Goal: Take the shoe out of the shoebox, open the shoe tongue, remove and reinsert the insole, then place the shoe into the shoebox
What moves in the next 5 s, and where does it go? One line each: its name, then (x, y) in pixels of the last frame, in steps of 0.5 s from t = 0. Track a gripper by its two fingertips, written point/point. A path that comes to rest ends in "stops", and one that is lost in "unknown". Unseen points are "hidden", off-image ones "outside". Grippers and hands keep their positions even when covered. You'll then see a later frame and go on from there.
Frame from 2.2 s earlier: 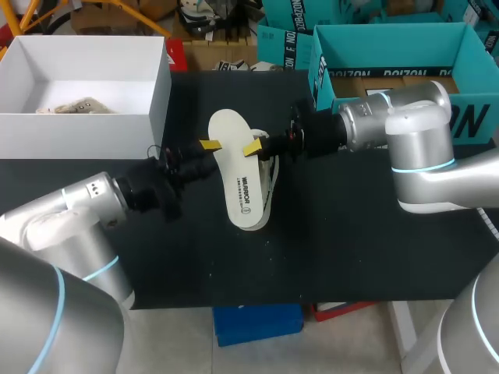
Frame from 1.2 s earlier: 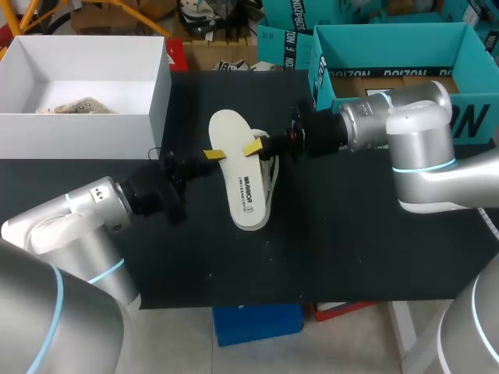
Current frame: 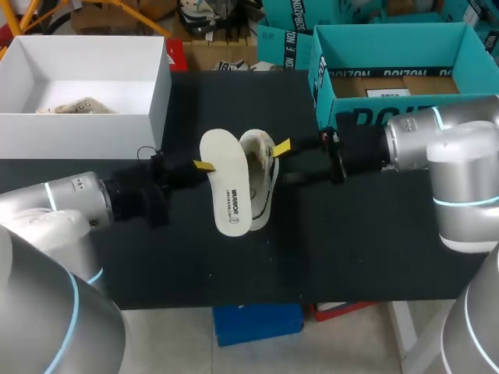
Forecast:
white insole: (227, 181) (217, 199) (209, 211) (208, 215) (212, 216) (216, 215) (218, 216) (221, 218) (224, 220) (223, 216) (226, 212)
robot's left gripper: (215, 165)/(215, 166) (205, 181)/(205, 182) (198, 192)/(198, 193) (200, 196)/(200, 197) (206, 196)/(206, 197) (209, 194)/(209, 195) (212, 195)/(211, 197) (214, 197)/(214, 198) (221, 200)/(220, 201) (221, 195)/(221, 196) (229, 192)/(228, 193)
robot's right gripper: (273, 155)/(284, 178) (297, 161)/(313, 187) (318, 171)/(338, 200) (333, 180)/(355, 210) (325, 186)/(348, 217) (339, 184)/(359, 216) (365, 192)/(381, 222) (371, 191)/(390, 221) (364, 198)/(384, 229) stops

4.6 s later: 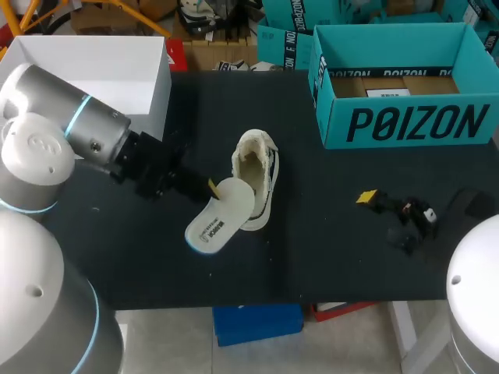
white insole: (222, 215) (227, 211) (233, 207) (238, 203) (238, 204) (238, 202) (242, 199) (245, 196) (247, 195) stops
robot's left gripper: (222, 194)/(221, 195) (230, 191)/(229, 192) (233, 187)/(232, 188) (239, 184)/(238, 185) (237, 187)/(236, 188) (237, 183)/(236, 184) (239, 179)/(238, 180) (242, 174)/(241, 175) (249, 173)/(243, 179) (244, 184)/(240, 188) (242, 188)/(242, 189)

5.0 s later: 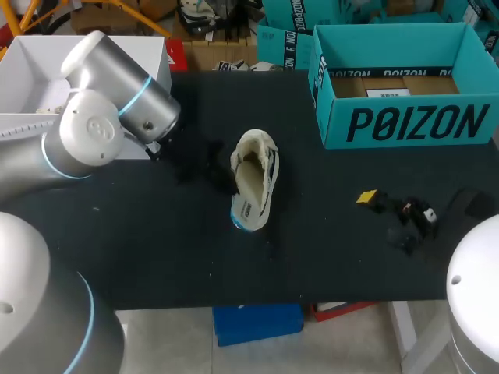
white insole: (249, 194) (249, 191) (250, 194) (249, 191) (247, 187) (247, 183) (247, 181) (248, 181) (249, 181) (250, 179) (250, 177)
robot's left gripper: (242, 188)/(242, 189) (244, 185)/(244, 185) (244, 189)/(244, 189) (242, 184)/(242, 184) (238, 182)/(238, 183) (238, 177)/(238, 178) (244, 172)/(243, 173) (251, 174)/(242, 183) (245, 187)/(243, 189) (246, 185)/(244, 187) (246, 181)/(244, 182)

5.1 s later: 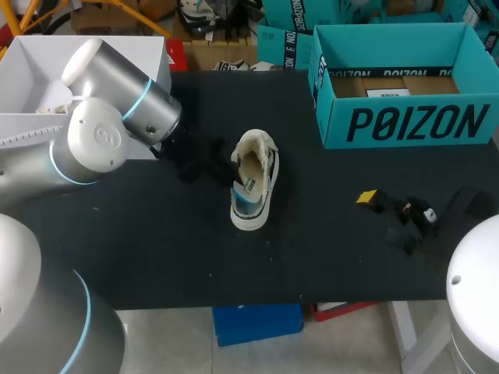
robot's left gripper: (246, 179)/(244, 181) (250, 174)/(248, 176) (258, 172)/(246, 182) (255, 172)/(245, 182) (248, 181)/(245, 184) (246, 184)/(245, 185) (250, 178)/(243, 184) (254, 160)/(231, 181) (236, 172)/(232, 174) (235, 187)/(235, 187) (236, 197)/(236, 197)

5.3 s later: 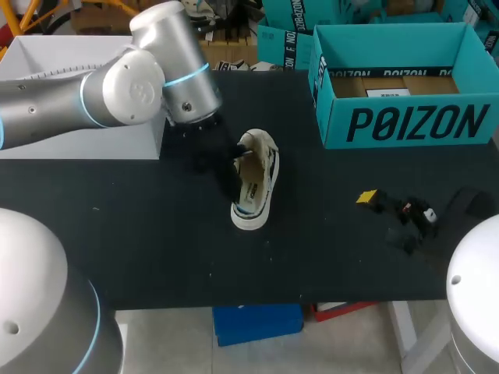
robot's left gripper: (242, 198)/(242, 198) (247, 199)/(247, 199) (247, 202)/(247, 202) (256, 200)/(256, 200) (255, 201)/(255, 201) (248, 182)/(248, 182) (234, 169)/(234, 169) (226, 144)/(226, 144) (235, 126)/(235, 126) (253, 123)/(253, 123) (260, 146)/(260, 146)

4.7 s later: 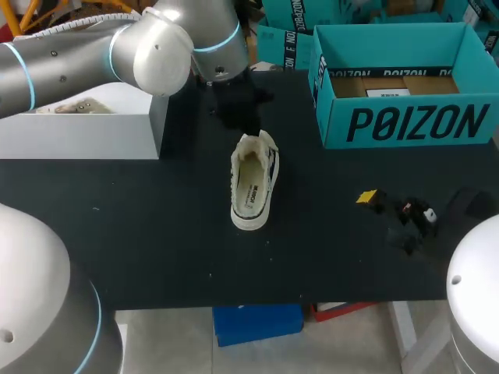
white insole: (252, 182) (252, 182) (252, 182) (252, 182) (252, 182) (252, 182) (252, 182) (252, 182) (252, 178) (251, 170) (251, 145)
white canvas sneaker: (254, 180) (254, 180) (254, 180) (254, 180) (254, 180) (254, 180) (254, 180) (254, 180) (253, 175) (252, 167) (252, 141)
robot's left gripper: (259, 132)/(259, 132) (255, 152)/(255, 152) (246, 143)/(246, 143) (239, 146)/(222, 149) (243, 156)/(227, 158) (242, 163)/(226, 164) (241, 173)/(225, 173) (243, 174)/(227, 173) (238, 172)/(237, 172) (240, 159)/(239, 159) (241, 138)/(239, 138)

